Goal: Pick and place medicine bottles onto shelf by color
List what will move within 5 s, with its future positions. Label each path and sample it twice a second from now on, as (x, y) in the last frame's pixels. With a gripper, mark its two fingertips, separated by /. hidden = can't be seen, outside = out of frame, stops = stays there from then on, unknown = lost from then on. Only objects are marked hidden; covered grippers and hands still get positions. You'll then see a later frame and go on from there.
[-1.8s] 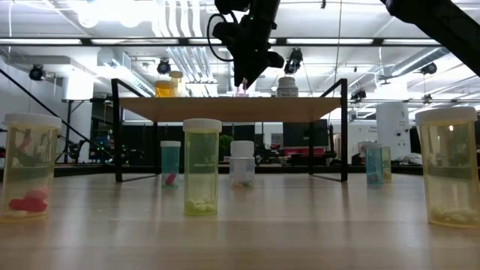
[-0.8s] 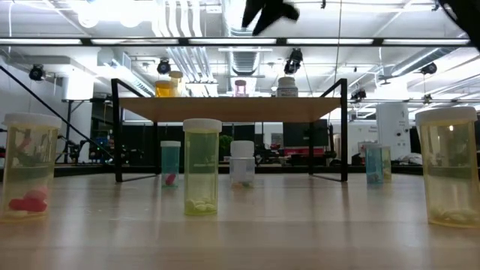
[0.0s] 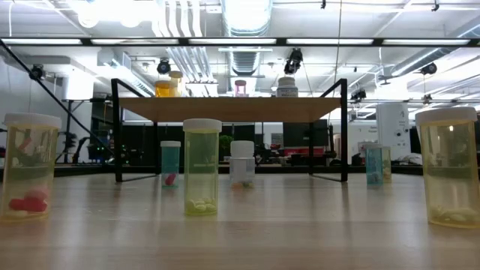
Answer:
yellow bottle with red pills: (29, 167) (29, 167) (29, 167) (29, 167) (30, 162) (83, 66) hidden (223, 43) (211, 67) (197, 89) (192, 94)
robot's left gripper: outside (78, 49)/(108, 24) (22, 117)/(52, 108) (25, 135)/(49, 132) (26, 147)/(42, 146) (62, 40)/(80, 24) outside (219, 31)/(228, 24) (206, 65)/(212, 62) (193, 82)/(199, 82) (189, 87)/(195, 87)

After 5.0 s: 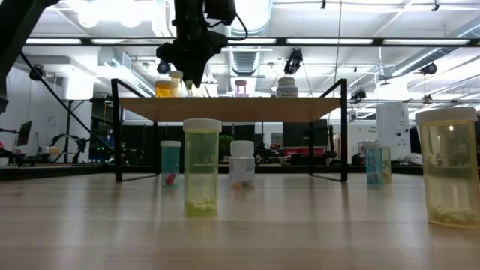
clear bottle with white cap: (242, 165) (242, 165) (242, 165) (242, 165) (242, 165) (242, 165) (242, 165) (242, 165) (241, 165) (241, 150) (256, 63)
robot's left gripper: (189, 87)/(195, 87) (187, 89)/(196, 88) (188, 75)/(198, 72) outside outside outside outside outside outside outside outside
robot's right gripper: outside outside outside outside outside (253, 58)/(278, 73) (228, 125)/(269, 135) (225, 156)/(261, 159) (229, 168)/(253, 170) (234, 163)/(251, 164) (244, 46)/(259, 58)

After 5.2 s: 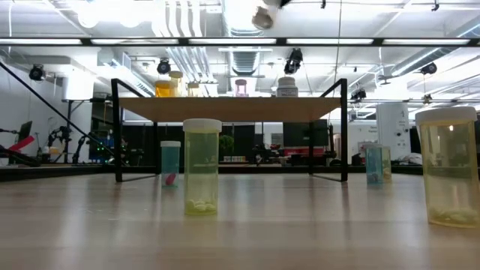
clear bottle with white cap: (265, 11) (278, 57) (270, 89) (269, 91) stops
robot's left gripper: outside outside outside outside outside (139, 37)/(147, 12) (155, 127)/(171, 121) (159, 134)/(174, 132) (163, 153)/(179, 152) (166, 158)/(173, 159) (170, 135)/(176, 134)
robot's right gripper: (265, 8)/(277, 20) (273, 60)/(283, 64) (264, 89)/(275, 91) (262, 92)/(277, 94) (263, 62)/(283, 69) (267, 22)/(287, 34) (261, 31)/(281, 43) stops

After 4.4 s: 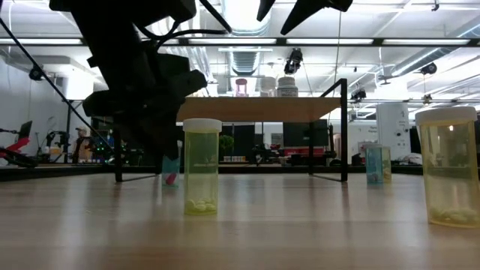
teal bottle with red pills: (171, 164) (175, 169) (178, 175) (181, 179) (182, 179) (192, 112) (204, 11) hidden hidden hidden hidden
robot's left gripper: (165, 159)/(174, 159) (169, 145)/(174, 144) (166, 118)/(171, 116) (164, 167)/(178, 170) (163, 188)/(176, 195) (170, 164)/(175, 165) outside outside outside outside outside
robot's right gripper: (262, 31)/(282, 43) (262, 31)/(282, 43) (262, 31)/(282, 43) (263, 31)/(282, 43) (263, 31)/(282, 43) (267, 18)/(284, 31) outside outside outside outside outside

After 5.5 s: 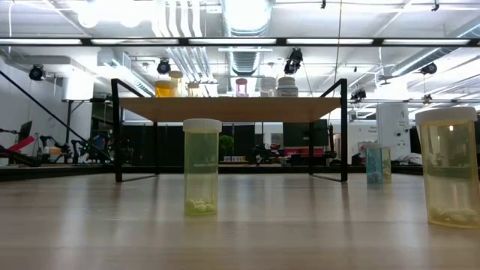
teal bottle with red pills: hidden (299, 60) (291, 40) (296, 79) (297, 91) stops
robot's left gripper: outside outside outside outside outside outside outside outside (150, 16)/outside (207, 123)/(223, 111) (208, 134)/(225, 126)
robot's right gripper: outside (291, 57)/(298, 58) (285, 26)/(288, 31) (289, 74)/(294, 74) (290, 87)/(296, 87) (288, 88)/(297, 89) (278, 52)/(290, 57) outside outside outside outside

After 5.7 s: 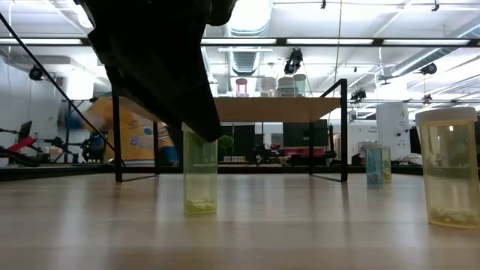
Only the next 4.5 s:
yellow-green bottle with white pills: (200, 167) (200, 79) (169, 58) (144, 79) (148, 85) (149, 90) stops
robot's left gripper: (208, 147)/(217, 143) (204, 70)/(212, 62) (157, 46)/(164, 42) (145, 70)/(152, 69) (149, 78)/(156, 77) (147, 79)/(158, 77) (148, 57)/(160, 52) (179, 8)/outside outside outside
robot's right gripper: outside outside outside outside outside outside outside outside/(417, 39) outside/(423, 142) (472, 153)/(406, 156)

